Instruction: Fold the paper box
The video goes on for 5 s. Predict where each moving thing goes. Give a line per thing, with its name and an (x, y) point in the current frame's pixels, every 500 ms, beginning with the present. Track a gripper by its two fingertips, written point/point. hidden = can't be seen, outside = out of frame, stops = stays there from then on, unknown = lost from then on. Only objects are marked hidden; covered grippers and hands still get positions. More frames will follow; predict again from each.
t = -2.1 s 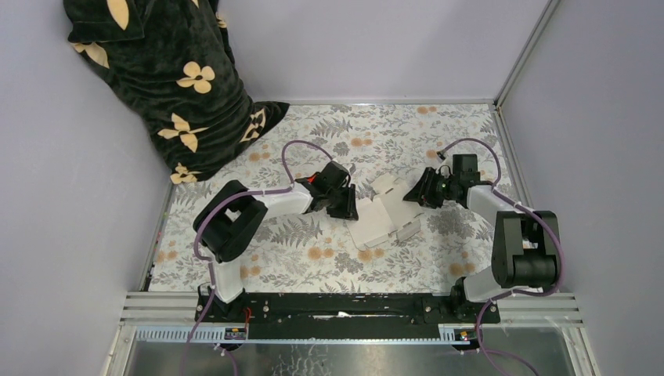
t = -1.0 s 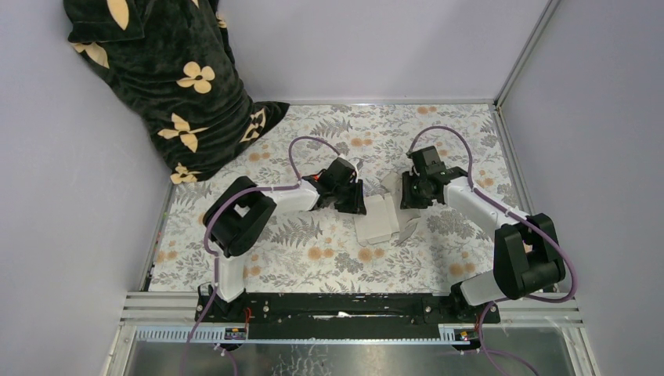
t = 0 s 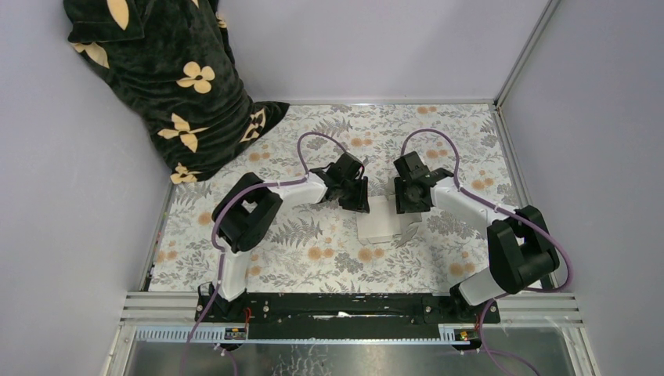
white paper box: (388, 213) (389, 213) (392, 213) (397, 213) (403, 214) (404, 214) (404, 214) (402, 214) (401, 214) stops
robot's right gripper: (402, 211)/(415, 210) (407, 205)/(419, 204) (413, 203)/(417, 203) (418, 202)/(425, 201) (431, 199)/(439, 198) (434, 204)/(449, 205) (430, 210)/(443, 213) (434, 207)/(436, 208) (432, 208)/(434, 208) (427, 205)/(427, 205) (427, 209)/(427, 209)

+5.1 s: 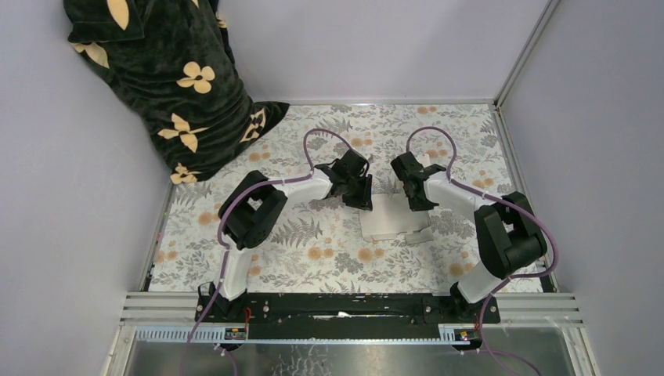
white paper box: (395, 213) (394, 211) (393, 209) (390, 206) (387, 204) (384, 204) (382, 204) stops
robot's right gripper: (427, 208)/(427, 208) (422, 199)/(422, 199) (417, 194)/(417, 194) (418, 195)/(418, 195) (412, 197)/(412, 197) (407, 196)/(407, 196) (403, 196)/(403, 196) (401, 196)/(401, 196) stops

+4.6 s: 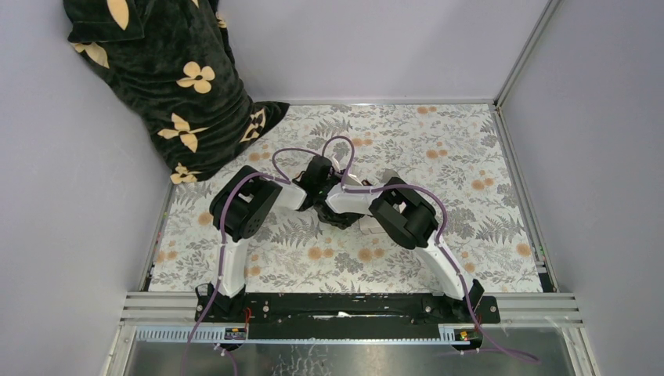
white paper box: (378, 204) (378, 204) (378, 204) (377, 205) (377, 206) (372, 207) (366, 208) (370, 216) (371, 221) (366, 218) (363, 217)
robot's left gripper: (362, 199)/(366, 197) (362, 199)/(365, 197) (362, 199)/(365, 198) (362, 199)/(366, 197) (359, 200)/(364, 199) (354, 197)/(358, 196) (354, 192)/(358, 190) (337, 150)/(342, 148) (318, 181)/(327, 178) (316, 209)/(330, 204) (324, 216)/(338, 211)
robot's right gripper: (397, 198)/(397, 198) (396, 199)/(396, 199) (396, 199)/(396, 199) (396, 200)/(396, 200) (396, 202)/(396, 202) (397, 204)/(397, 204) (389, 205)/(389, 205) (401, 216)/(401, 216) (404, 219)/(404, 219) (397, 217)/(397, 217) (396, 217)/(396, 217)

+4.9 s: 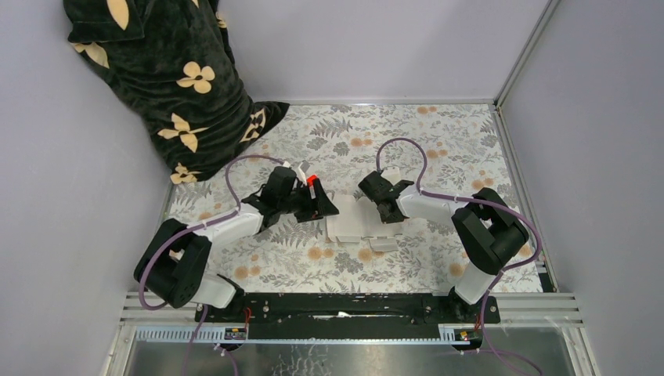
white paper box: (364, 217) (360, 215) (356, 213) (346, 206) (337, 205) (329, 208) (324, 210) (324, 210) (324, 211) (324, 214) (324, 218)
robot's left gripper: (324, 214)/(339, 210) (330, 218)/(344, 213) (346, 211)/(346, 211) (334, 183)/(334, 183) (322, 195)/(322, 195) (320, 193)/(320, 193) (317, 197)/(317, 197) (316, 198)/(316, 198) (315, 199)/(315, 199) (311, 203)/(311, 203) (314, 210)/(314, 210)
robot's right gripper: (396, 217)/(396, 217) (393, 217)/(393, 217) (388, 217)/(388, 217) (371, 205)/(382, 205) (382, 183)/(391, 186) (373, 188)/(381, 191) (370, 192)/(374, 194) (347, 214)/(348, 214) (333, 208)/(333, 208) stops

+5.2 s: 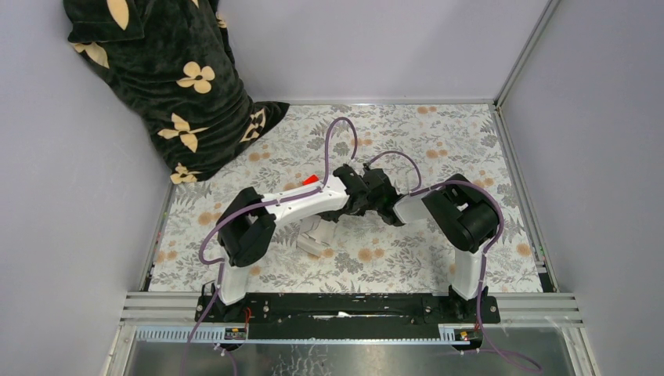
white paper box: (324, 219) (322, 213) (322, 208) (322, 206) (322, 207) (324, 207) (324, 207) (326, 207) stops
robot's left gripper: (313, 210)/(313, 210) (314, 197)/(314, 197) (322, 191)/(322, 191) (309, 189)/(309, 189) (310, 192)/(310, 192) (312, 193)/(312, 193) (323, 190)/(323, 190) (334, 193)/(334, 193) (337, 195)/(337, 195) (341, 199)/(341, 199) (335, 197)/(335, 197)
robot's right gripper: (332, 206)/(332, 206) (333, 210)/(333, 210) (328, 227)/(328, 227) (334, 218)/(334, 218) (327, 210)/(327, 210) (330, 208)/(330, 208) (330, 206)/(330, 206) (332, 206)/(332, 206) (343, 204)/(343, 205) (350, 204)/(350, 204) (339, 198)/(339, 198)

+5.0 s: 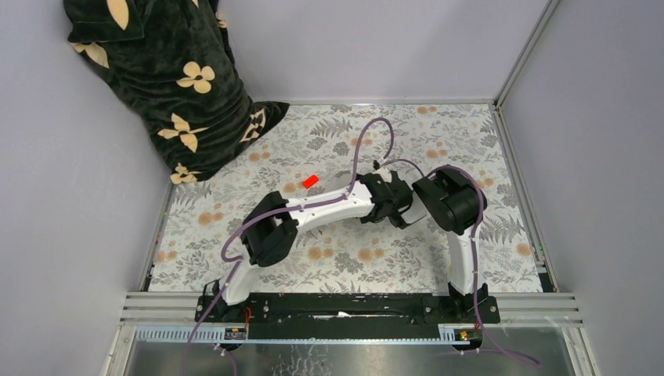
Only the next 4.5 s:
robot's right gripper: (337, 197)/(337, 197) (325, 190)/(325, 190) (329, 191)/(329, 191) (338, 194)/(338, 195) (352, 192)/(352, 193) (352, 173)/(352, 175) (345, 168)/(346, 170) (336, 174)/(337, 175) (338, 179)/(338, 180) (339, 181)/(339, 182)

